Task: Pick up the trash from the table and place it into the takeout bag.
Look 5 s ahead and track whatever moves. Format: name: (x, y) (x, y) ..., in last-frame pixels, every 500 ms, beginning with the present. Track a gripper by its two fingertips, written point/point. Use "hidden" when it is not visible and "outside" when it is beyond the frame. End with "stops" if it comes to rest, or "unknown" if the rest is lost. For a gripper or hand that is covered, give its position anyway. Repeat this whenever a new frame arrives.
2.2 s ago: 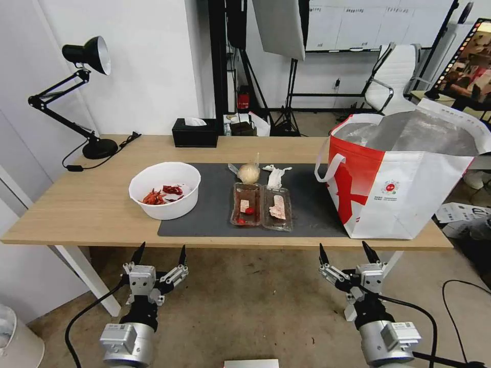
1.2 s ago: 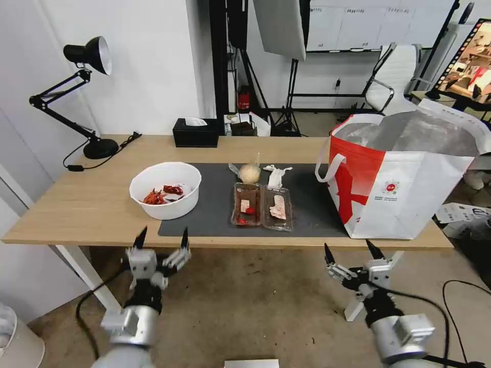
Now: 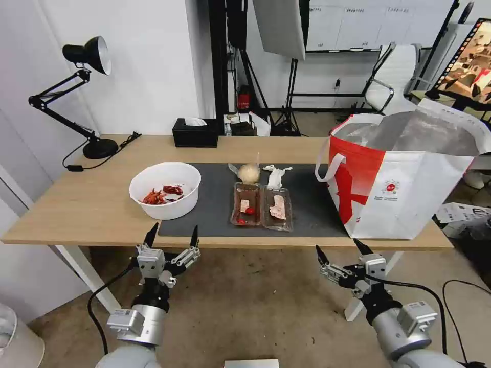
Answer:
clear plastic clamshell food box: (262, 207) (262, 207) (262, 207) (262, 207) (262, 207) (263, 204) (251, 199) (249, 200) stops
robot's left gripper: (156, 225)/(197, 227) (161, 236)/(199, 241) (150, 242)/(189, 247) (139, 245)/(180, 248) (136, 245)/(177, 247) (138, 246)/(179, 248) (137, 247)/(178, 249) (135, 247)/(176, 249) (131, 244)/(173, 246) (136, 248)/(176, 246) (153, 233)/(187, 229)
robot's right gripper: (356, 241)/(318, 247) (320, 231)/(290, 229) (270, 230)/(257, 207) (258, 230)/(246, 206) (258, 229)/(247, 205) (272, 224)/(260, 200) (274, 206)/(258, 186) (248, 211)/(232, 190) (258, 161)/(235, 164) (246, 172)/(241, 175) (244, 178)/(244, 179)

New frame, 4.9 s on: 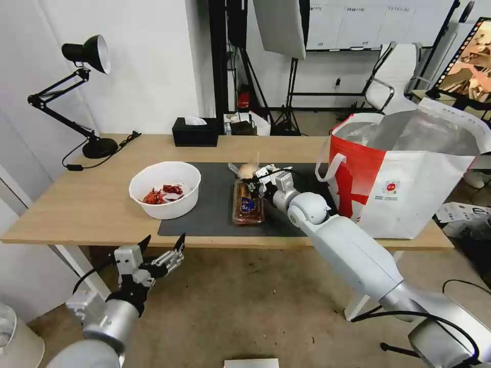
clear plastic clamshell food box: (249, 202) (249, 202) (249, 202) (249, 202) (249, 202) (249, 202) (250, 201) (238, 160) (273, 96) (363, 65) (397, 92)
robot's left gripper: (147, 239)/(183, 236) (179, 221)/(205, 213) (203, 215)/(225, 207) (218, 209)/(238, 197) (228, 215)/(247, 202) (236, 213)/(246, 206) (239, 208)/(239, 208) (228, 186)/(228, 186) (237, 93)/(237, 93) (367, 79)/(367, 79) (370, 113)/(370, 113)
robot's right gripper: (244, 180)/(244, 180) (247, 181)/(247, 181) (250, 183)/(250, 183) (249, 183)/(249, 183) (248, 183)/(248, 183) (248, 183)/(248, 183) (248, 184)/(248, 184) (267, 154)/(263, 153) (299, 200)/(279, 200) (315, 222)/(286, 224) (318, 221)/(289, 224)

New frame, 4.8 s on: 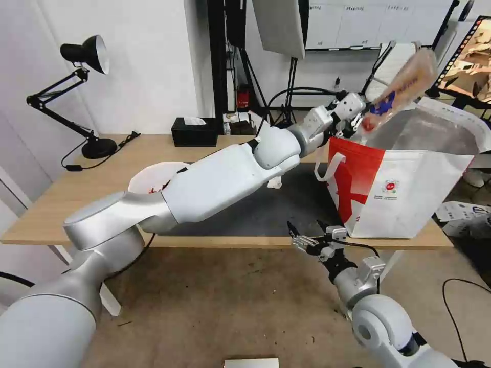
robot's left gripper: (372, 104)/(372, 104) (365, 114)/(369, 121) (337, 93)/(360, 115) (228, 131)/(260, 152) (184, 195)/(219, 212) (164, 241)/(200, 254) (162, 249)/(198, 260) (159, 247)/(196, 258) (154, 245)/(191, 254) (142, 243)/(179, 249) (134, 245)/(171, 250)
robot's right gripper: (318, 221)/(289, 223) (318, 220)/(289, 223) (320, 217)/(291, 219) (347, 202)/(313, 202) (362, 210)/(325, 212) (372, 250)/(329, 254) (364, 261)/(323, 264) (359, 250)/(320, 254) (323, 212)/(289, 218) (299, 168)/(270, 168) (296, 164)/(270, 165)

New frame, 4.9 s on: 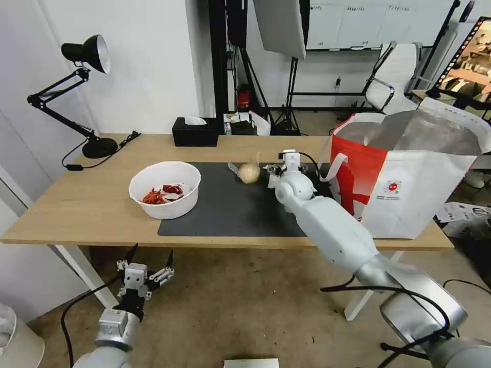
crumpled white tissue: (276, 176) (276, 176) (275, 174) (276, 154) (277, 134) (358, 99) (390, 112) (399, 123) (407, 131) (401, 132) hidden
robot's right gripper: (301, 163)/(274, 164) (290, 171)/(264, 173) (286, 178)/(267, 179) (278, 179)/(273, 179) (277, 147)/(277, 147) (352, 95)/(352, 95) (402, 117)/(391, 116) (398, 129)/(366, 127) (397, 132)/(370, 107) (423, 109)/(381, 108) (413, 108)/(372, 111)

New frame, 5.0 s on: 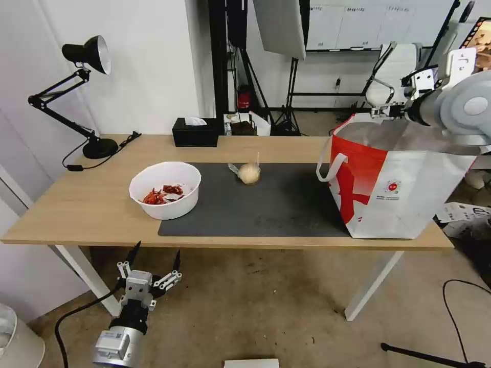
plastic-wrapped beige food ball: (248, 173) (248, 173) (248, 173) (248, 173) (248, 173) (248, 173) (248, 173) (248, 173) (251, 172) (255, 172) (311, 132)
robot's left gripper: (138, 245)/(180, 252) (133, 241)/(177, 247) (127, 245)/(171, 249) (129, 249)/(172, 253) (131, 251)/(174, 255) (141, 248)/(181, 254) (136, 251)/(176, 256) (130, 254)/(169, 257) stops
robot's right gripper: (413, 108)/(372, 111) (391, 86)/(347, 93) (365, 202)/(328, 208) (353, 235)/(318, 238) (349, 236)/(315, 239) (320, 201)/(291, 205) (279, 164)/(254, 167) (255, 164)/(231, 169) (258, 168)/(236, 173) (259, 172)/(251, 173) (284, 129)/(281, 129)

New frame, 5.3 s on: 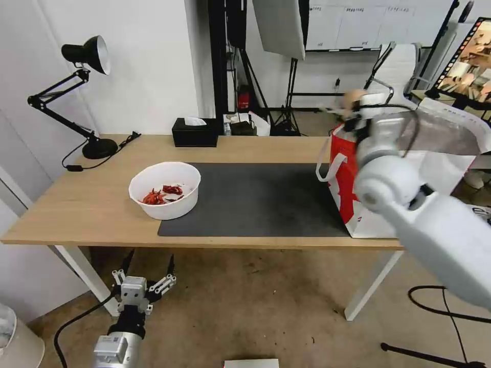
plastic-wrapped beige food ball: (353, 103) (370, 117) (349, 130) hidden hidden hidden hidden hidden hidden hidden hidden
robot's left gripper: (132, 252)/(173, 256) (133, 252)/(175, 257) (133, 252)/(175, 256) (130, 252)/(173, 257) (128, 252)/(172, 255) (131, 254)/(174, 257) (132, 254)/(175, 257) (132, 251)/(175, 255) (116, 225)/(161, 228) (104, 174)/(140, 176) (119, 177)/(146, 175)
robot's right gripper: (356, 100)/(353, 101) (385, 116)/(370, 117) (401, 114)/(362, 116) (403, 114)/(358, 116) (351, 150)/(313, 153) (342, 240)/(307, 243) stops

